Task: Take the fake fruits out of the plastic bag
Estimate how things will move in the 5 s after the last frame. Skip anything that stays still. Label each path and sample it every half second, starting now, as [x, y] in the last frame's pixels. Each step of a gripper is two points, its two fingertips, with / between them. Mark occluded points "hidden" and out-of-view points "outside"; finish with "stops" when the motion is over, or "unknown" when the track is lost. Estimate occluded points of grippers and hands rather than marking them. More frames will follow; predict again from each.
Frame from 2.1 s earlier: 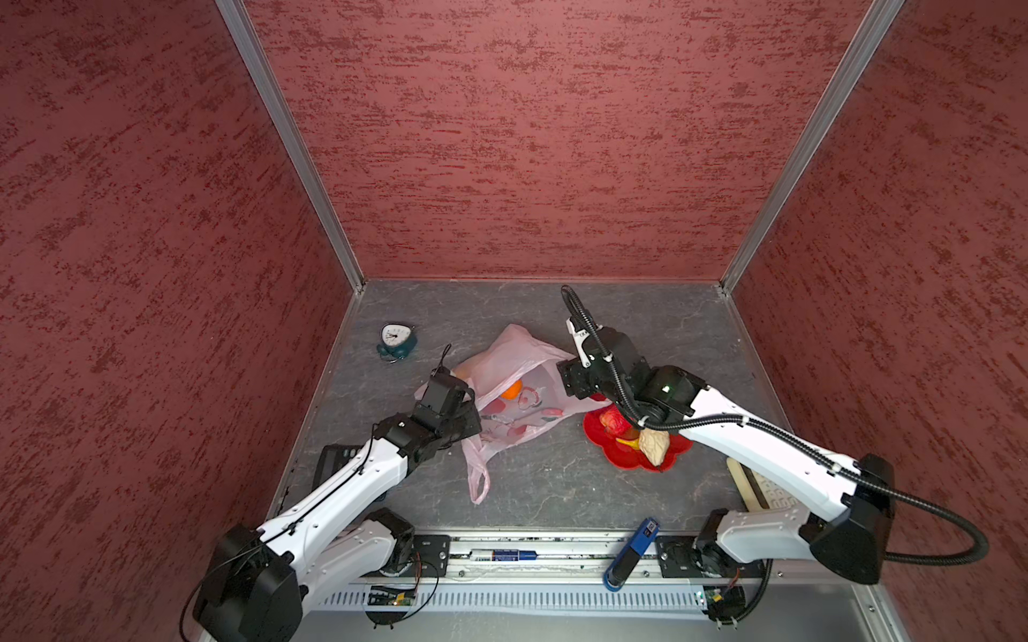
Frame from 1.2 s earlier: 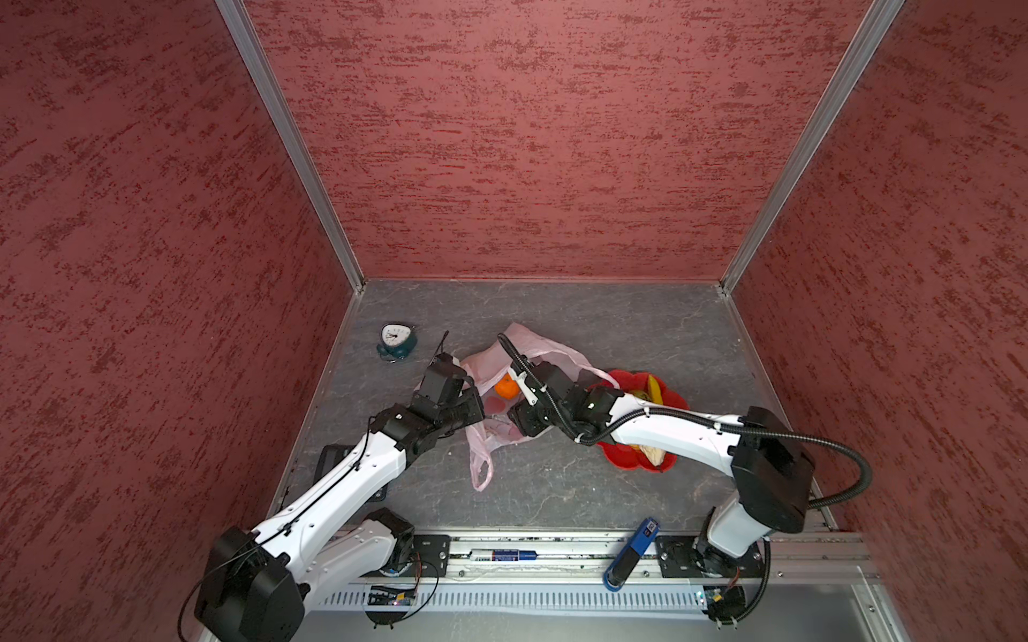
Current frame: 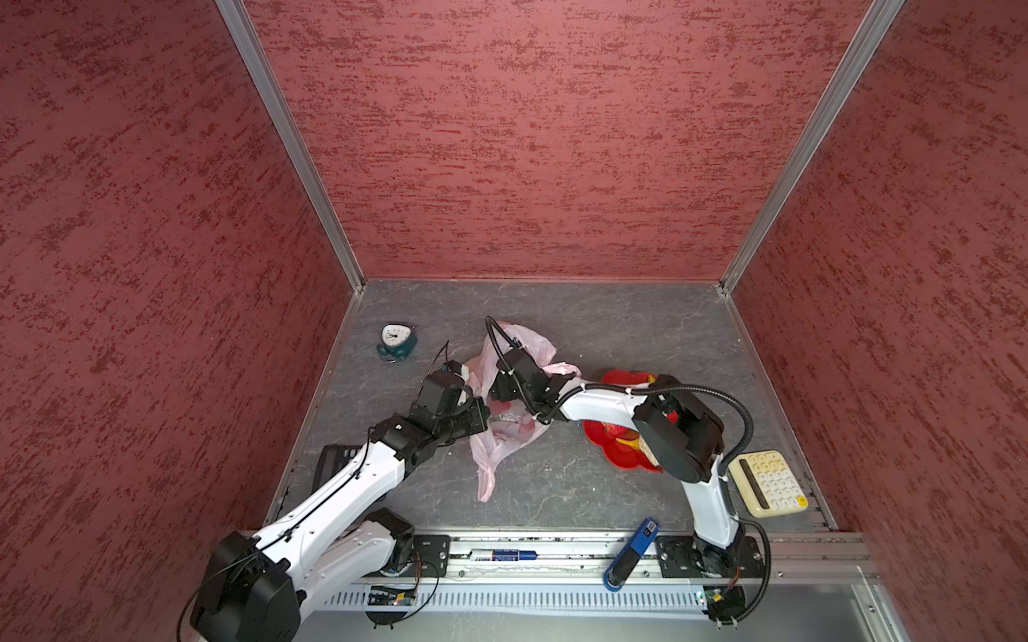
pink plastic bag: [511, 393] [512, 390] [512, 387] [514, 381] [515, 375] stops
robot's left gripper: [488, 412]/[490, 412] [489, 409]/[491, 409] [489, 401]/[490, 400] [488, 400]/[489, 399] [487, 397]/[488, 396] [489, 389]/[491, 389] [483, 387]/[485, 386] stops
robot's right gripper: [491, 377]/[520, 369] [490, 379]/[518, 372] [491, 382]/[517, 375] [495, 382]/[516, 376] [496, 385]/[516, 378] [524, 380]/[545, 372] [592, 364]/[616, 362] [602, 371]/[624, 372] [606, 378]/[628, 379] stops

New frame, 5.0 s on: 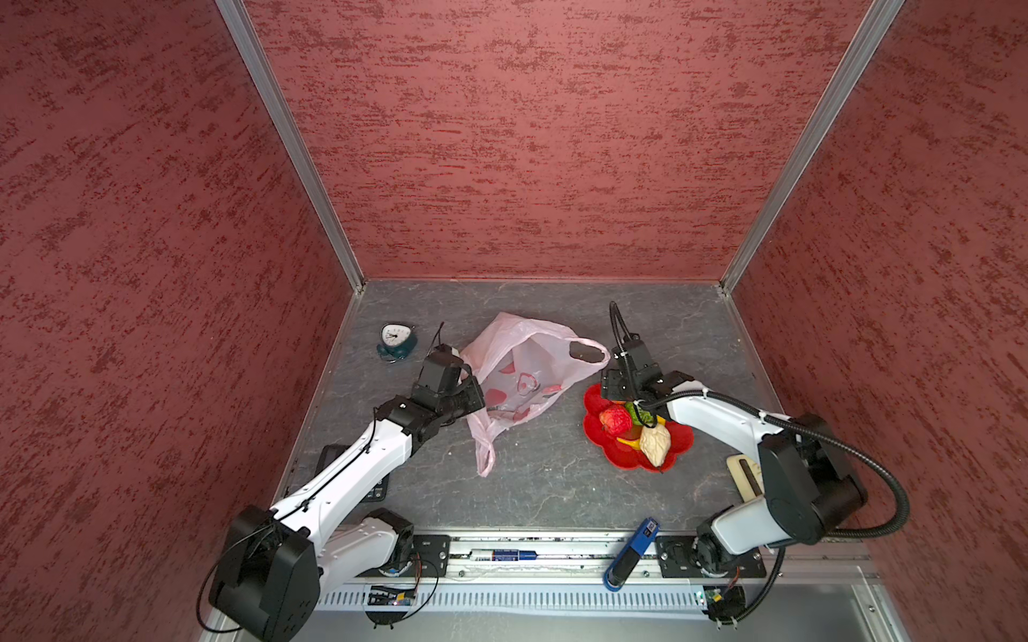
pink plastic bag: [519, 372] [518, 376] [514, 377] [509, 381] [500, 387] [492, 393] [491, 391] [496, 385] [492, 396] [488, 406] [484, 406]
small yellow fake fruit: hidden hidden hidden hidden hidden hidden hidden hidden [469, 386] [459, 408] hidden
robot's left gripper: [479, 392]/[481, 391] [479, 398]/[481, 397] [476, 398]/[479, 397] [466, 401]/[468, 401] [457, 418]/[459, 417] [455, 422]/[458, 421] [462, 413]/[464, 412] [466, 357]/[468, 357] [462, 405]/[464, 404] [462, 422]/[464, 421] [467, 427]/[469, 426]
robot's right gripper: [603, 380]/[632, 381] [609, 354]/[629, 353] [502, 397]/[514, 388] [482, 400]/[499, 392] [468, 409]/[490, 404] [446, 395]/[474, 391] [437, 386]/[465, 384] [453, 384]/[480, 383] [453, 383]/[481, 382] [445, 374]/[475, 372] [449, 368]/[480, 367]

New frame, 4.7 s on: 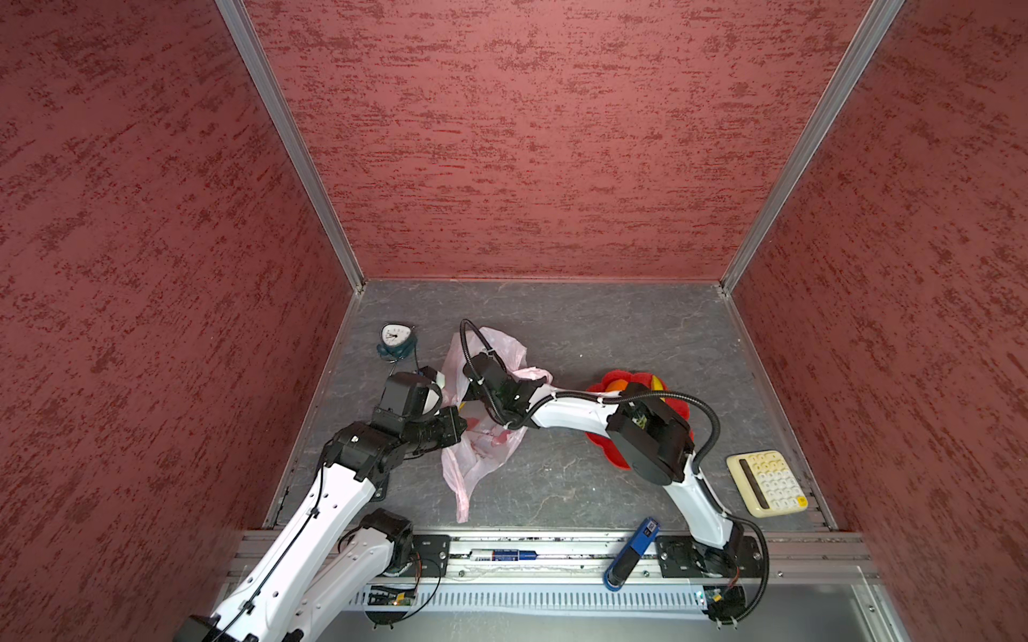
pink plastic bag: [487, 406] [482, 406] [479, 405] [483, 404] [489, 403] [493, 401] [497, 396] [496, 395] [496, 393] [501, 385] [510, 370]
robot's left gripper: [465, 425]/[467, 425] [470, 427]/[472, 426] [471, 426]/[473, 425] [469, 428]/[471, 427] [466, 429]/[468, 428] [467, 423]/[470, 422] [474, 410]/[477, 410] [476, 410]/[478, 409] [477, 411]/[479, 410] [475, 405]/[478, 405] [480, 382]/[483, 381]
robot's right gripper: [448, 372]/[479, 370] [446, 369]/[476, 368] [443, 367]/[471, 366] [459, 361]/[473, 362] [485, 359]/[495, 361] [488, 361]/[497, 362] [488, 362]/[497, 363] [473, 362]/[497, 364] [473, 366]/[493, 368] [475, 369]/[495, 369] [480, 375]/[500, 373]

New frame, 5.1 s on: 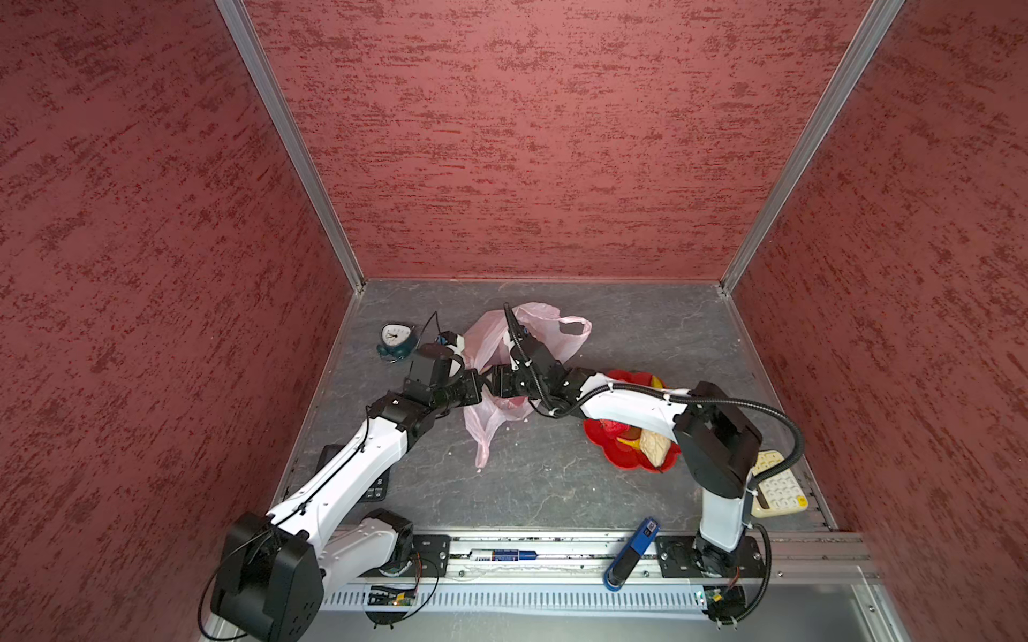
pink plastic bag: [511, 368] [511, 363] [512, 362] [512, 361] [512, 361] [512, 361] [512, 361] [512, 365] [508, 375] [501, 383] [493, 385]
round beige fake fruit: hidden [520, 374] [588, 377] hidden hidden hidden [642, 384] [642, 384] hidden hidden [642, 384]
robot's left gripper: [481, 380]/[483, 379] [477, 375]/[479, 375] [475, 371]/[478, 371] [476, 371]/[479, 371] [477, 373]/[480, 372] [478, 372]/[480, 372] [478, 373]/[480, 373] [476, 378]/[480, 377] [459, 400]/[471, 396] [448, 403]/[455, 401] [447, 407]/[453, 405]
robot's right gripper: [482, 377]/[502, 375] [514, 370]/[535, 366] [580, 370]/[604, 371] [629, 378]/[654, 384] [618, 384]/[642, 388] [634, 374]/[658, 380] [634, 375]/[657, 380] [630, 373]/[661, 380] [628, 347]/[661, 353] [538, 362]/[566, 339] [505, 368]/[525, 337]

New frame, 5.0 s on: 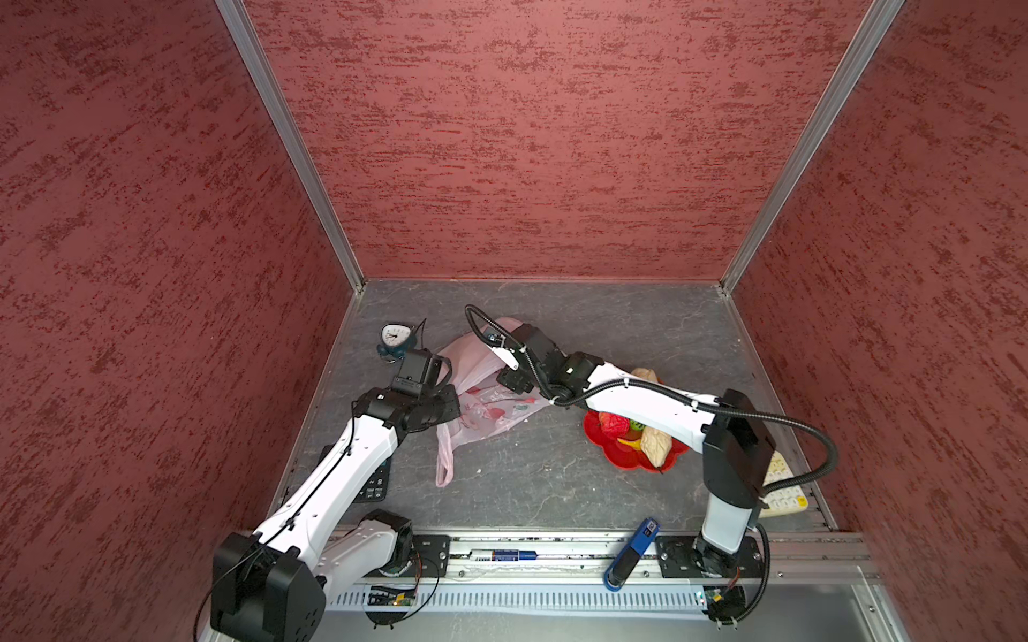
robot's right gripper: [505, 368]/[525, 337] [483, 356]/[495, 332] [491, 354]/[492, 351] [491, 344]/[492, 343] [492, 358]/[493, 356] [503, 360]/[507, 355] [508, 388]/[532, 362] [497, 405]/[501, 399] [500, 424]/[501, 422] [488, 407]/[493, 401] [467, 394]/[492, 382]

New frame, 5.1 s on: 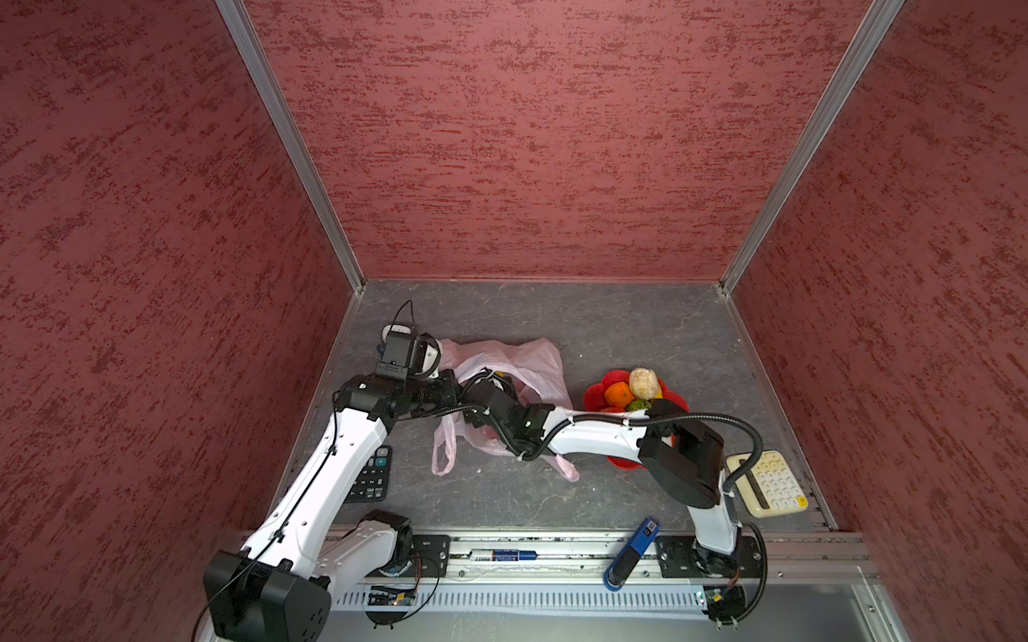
pink plastic bag: [503, 398] [503, 393] [502, 387] [498, 384] [495, 382] [496, 367] [499, 356] [504, 350] [508, 342] stops
small yellow fake fruit: [501, 377] hidden hidden hidden hidden hidden [487, 382] [527, 370] hidden hidden [668, 414]
robot's left gripper: [460, 395]/[465, 393] [466, 394]/[471, 392] [473, 398]/[479, 397] [471, 400]/[476, 399] [454, 415]/[460, 413] [448, 405]/[454, 404] [454, 365]/[459, 363] [464, 363]/[469, 360] [470, 352]/[474, 350] stops
robot's right gripper: [465, 391]/[494, 379] [472, 367]/[504, 365] [476, 364]/[506, 365] [471, 367]/[493, 368] [477, 367]/[497, 368] [480, 365]/[499, 365] [481, 378]/[500, 374] [504, 354]/[525, 349] [598, 361]/[620, 362] [658, 375]/[680, 383] [672, 392]/[692, 402]

